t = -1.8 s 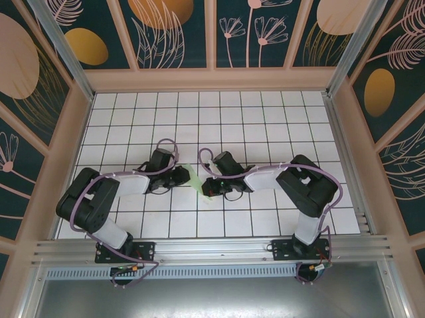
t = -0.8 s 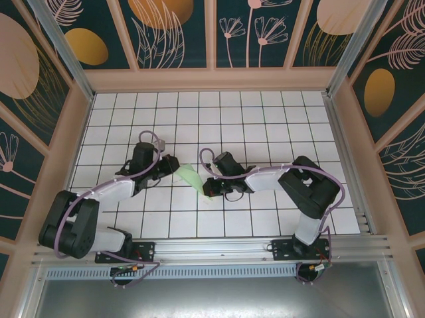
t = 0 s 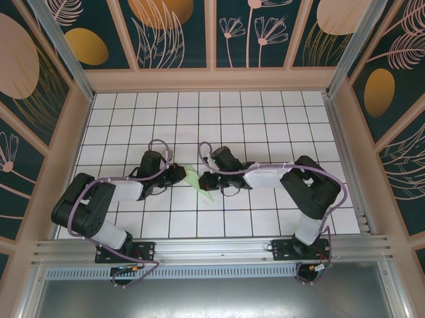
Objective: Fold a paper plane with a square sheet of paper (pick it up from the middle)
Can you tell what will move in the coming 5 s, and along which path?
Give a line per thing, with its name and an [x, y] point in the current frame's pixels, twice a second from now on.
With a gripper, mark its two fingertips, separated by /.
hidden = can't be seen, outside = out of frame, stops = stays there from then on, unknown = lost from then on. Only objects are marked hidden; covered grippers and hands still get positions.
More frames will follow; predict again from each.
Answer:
green paper plane: [193, 180] [193, 180] [193, 180] [193, 180] [192, 180] [191, 179] [191, 178] [191, 178] [191, 179] [191, 181] [201, 165]
robot's left gripper: [186, 173]/[186, 172] [187, 175]/[187, 175] [187, 177]/[187, 177] [187, 177]/[187, 177] [187, 177]/[187, 177] [184, 174]/[186, 173] [173, 167]/[185, 160] [184, 176]/[197, 169] [182, 178]/[192, 172] [179, 183]/[185, 179] [186, 171]/[187, 171]
robot's right gripper: [200, 185]/[200, 185] [194, 183]/[194, 183] [191, 182]/[191, 182] [194, 187]/[194, 187] [205, 197]/[205, 197] [215, 195]/[216, 195] [230, 155]/[245, 155] [238, 157]/[254, 158] stops

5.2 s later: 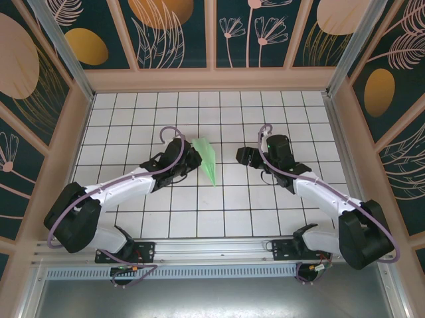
green paper plane: [206, 158] [212, 174] [213, 177] [213, 177] [214, 177] [225, 174] [229, 173] [227, 165] [229, 133] stops
robot's left gripper: [198, 158]/[198, 157] [207, 172]/[207, 171] [207, 174]/[207, 174] [207, 175]/[207, 174] [207, 175]/[207, 175] [185, 174]/[201, 165] [178, 178]/[196, 167] [172, 177]/[190, 165] [165, 175]/[183, 164] [160, 172]/[179, 161] [124, 147]/[145, 134]
robot's right gripper: [238, 153]/[252, 154] [219, 173]/[228, 173] [212, 180]/[222, 179] [211, 184]/[221, 184] [215, 185]/[217, 185] [228, 178]/[230, 178] [231, 182]/[233, 182] [228, 166]/[229, 166] [230, 138]/[231, 138] [230, 138]/[234, 138] [257, 108]/[280, 115]

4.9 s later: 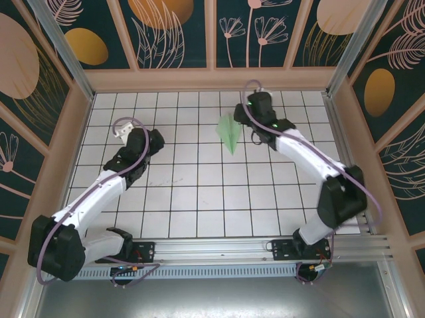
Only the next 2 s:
robot's left gripper: [133, 148]/[154, 135] [99, 167]/[121, 154] [101, 157]/[124, 147] [111, 151]/[135, 145] [110, 149]/[134, 143]
robot's right gripper: [241, 110]/[259, 114] [301, 140]/[323, 152] [295, 142]/[318, 150] [290, 141]/[312, 146] [290, 141]/[312, 146]

